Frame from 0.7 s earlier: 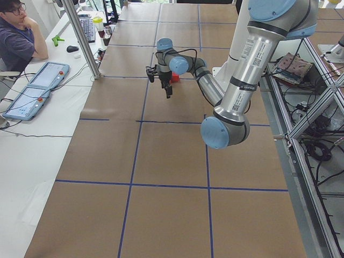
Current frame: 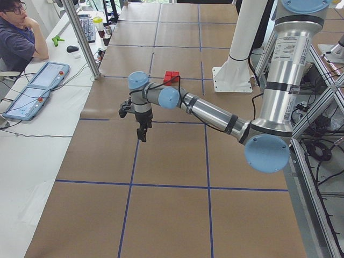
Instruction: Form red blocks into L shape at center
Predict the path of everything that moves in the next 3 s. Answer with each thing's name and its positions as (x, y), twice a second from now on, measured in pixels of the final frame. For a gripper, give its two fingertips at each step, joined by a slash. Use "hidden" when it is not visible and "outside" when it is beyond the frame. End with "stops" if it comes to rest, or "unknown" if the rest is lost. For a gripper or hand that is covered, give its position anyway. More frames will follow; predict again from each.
robot's left gripper: (145, 141)/(150, 128) (152, 182)/(158, 164) (164, 195)/(169, 176) (162, 192)/(168, 173) stops

